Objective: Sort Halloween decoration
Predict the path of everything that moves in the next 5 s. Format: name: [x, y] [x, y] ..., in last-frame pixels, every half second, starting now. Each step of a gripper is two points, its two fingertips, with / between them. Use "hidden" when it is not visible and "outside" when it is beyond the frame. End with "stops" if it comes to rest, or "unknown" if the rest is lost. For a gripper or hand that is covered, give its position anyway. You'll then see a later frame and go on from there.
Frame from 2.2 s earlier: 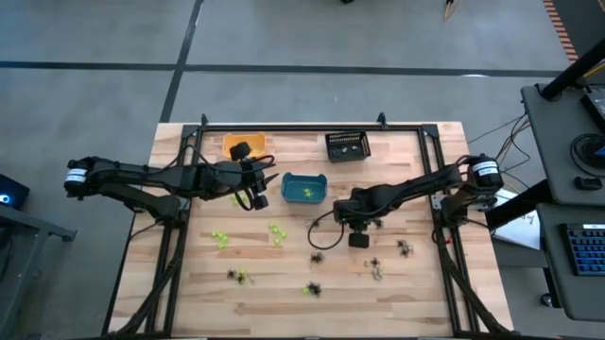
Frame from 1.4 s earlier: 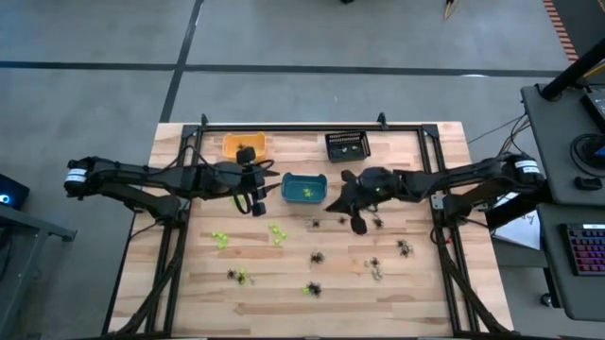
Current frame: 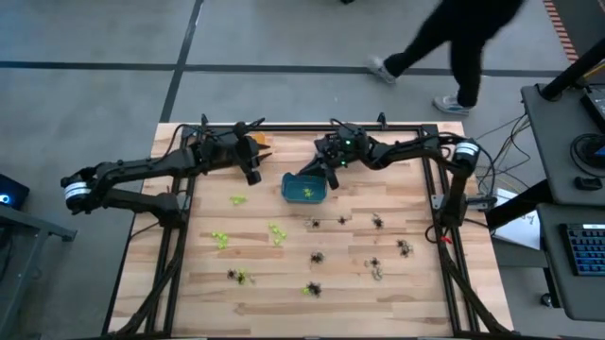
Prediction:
black toy spider: [295, 175] [304, 180] [299, 175] [268, 149] [255, 144] [255, 153] stops
robot's left gripper: [270, 149]/[271, 153] [268, 150]/[270, 155] [254, 123]/[256, 128] [245, 118]/[248, 122] [239, 122]/[242, 125] [244, 134]/[246, 137] [254, 168]/[256, 172] [263, 218]/[262, 223] [263, 227]/[263, 231] [267, 225]/[266, 230] [271, 216]/[269, 225]
robot's right gripper: [300, 173]/[299, 173] [305, 187]/[305, 187] [303, 174]/[303, 174] [271, 148]/[271, 148] [258, 144]/[258, 143] [259, 149]/[260, 146] [289, 172]/[288, 169] [316, 198]/[315, 195] [335, 214]/[334, 210] stops

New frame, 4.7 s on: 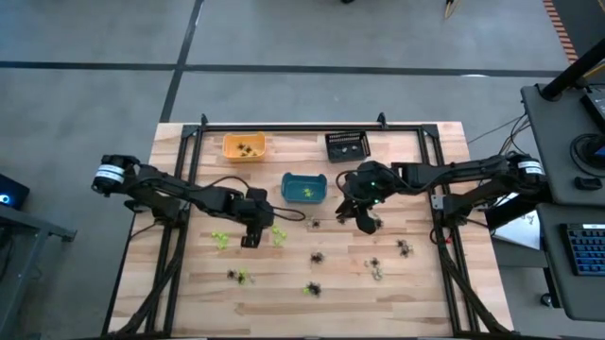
green toy spider: [273, 227] [273, 227] [273, 227] [273, 227] [275, 219] [285, 196] [296, 177] [299, 176] [302, 181] [302, 189] [301, 188]
robot's left gripper: [268, 220]/[267, 226] [270, 217]/[269, 226] [269, 219]/[268, 227] [269, 223]/[268, 225] [265, 216]/[265, 216] [281, 197]/[281, 197] [301, 172]/[301, 172] [301, 176]/[301, 176] [301, 181]/[301, 181] [301, 181]/[300, 185] [285, 183]/[285, 189]
robot's right gripper: [337, 218]/[336, 214] [335, 217]/[334, 214] [335, 217]/[334, 213] [335, 217]/[334, 213] [334, 216]/[333, 213] [330, 207]/[330, 203] [327, 185]/[326, 181] [334, 148]/[335, 144] [335, 149]/[335, 145] [336, 150]/[337, 146] [333, 162]/[333, 159]

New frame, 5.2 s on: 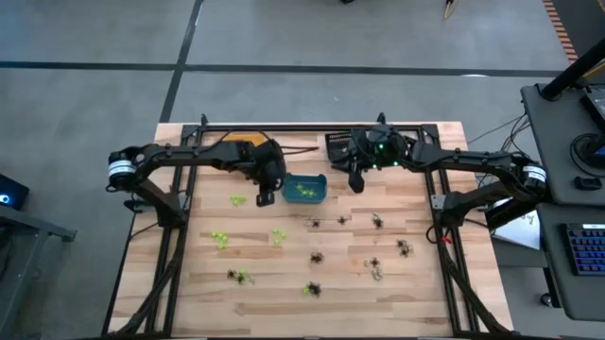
green toy spider: [236, 201] [236, 201] hidden hidden hidden hidden hidden hidden [293, 183] [301, 181] [300, 180]
robot's left gripper: [277, 185]/[277, 190] [245, 195]/[247, 199] [230, 203]/[233, 207] [236, 201]/[238, 204] [234, 202]/[236, 206] [232, 206]/[232, 206] [235, 205]/[235, 205] [266, 190]/[266, 190] [295, 186]/[295, 186] [299, 181]/[299, 181] [297, 181]/[297, 181]

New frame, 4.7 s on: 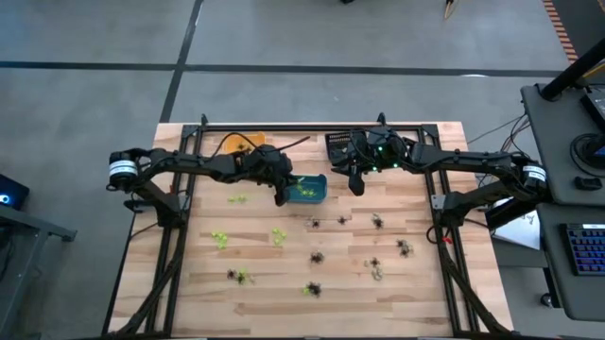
green toy spider: [301, 179] [300, 180] [306, 196] stops
robot's left gripper: [298, 182]/[298, 182] [296, 180]/[297, 182] [296, 179]/[297, 183] [296, 174]/[297, 178] [295, 168]/[295, 172] stops
robot's right gripper: [332, 170]/[332, 166] [332, 170]/[332, 166] [332, 170]/[332, 166] [335, 185]/[336, 183] [359, 201]/[361, 199] [378, 211]/[380, 209] [374, 213]/[380, 207] [374, 214]/[380, 210] [374, 215]/[378, 211] [373, 214]/[374, 213] [366, 204]/[368, 203]

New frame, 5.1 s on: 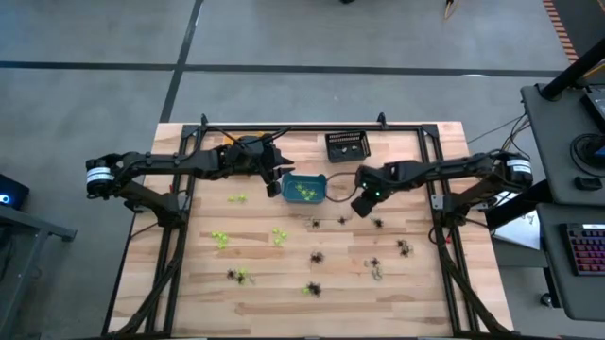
robot's left gripper: [293, 164]/[294, 168] [293, 164]/[294, 168] [294, 165]/[294, 169] [287, 172]/[289, 176] [245, 197]/[247, 199] [226, 212]/[229, 215] [213, 231]/[216, 234] [208, 234]/[211, 238] stops
robot's right gripper: [363, 200]/[364, 199] [340, 163]/[341, 162] [350, 136]/[353, 135] [345, 140]/[350, 137] [343, 143]/[347, 140] [342, 145]/[346, 142] [341, 147]/[345, 144] [340, 147]/[344, 144] [339, 150]/[343, 146] stops

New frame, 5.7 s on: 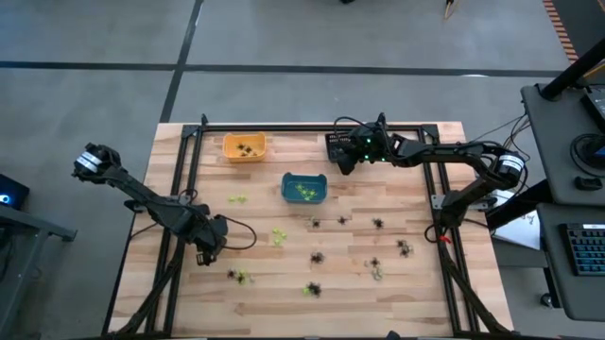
green toy spider: hidden hidden hidden hidden hidden hidden [262, 212] [270, 190] [270, 172] [270, 163] [271, 161]
robot's left gripper: [211, 237]/[211, 242] [212, 235]/[213, 243] [211, 235]/[212, 241] [209, 237]/[209, 237] [210, 237]/[210, 237] [230, 227]/[230, 227] [260, 210]/[260, 210] [270, 191]/[270, 191] [265, 165]/[265, 165] [266, 164]/[266, 164] [266, 150]/[266, 150]

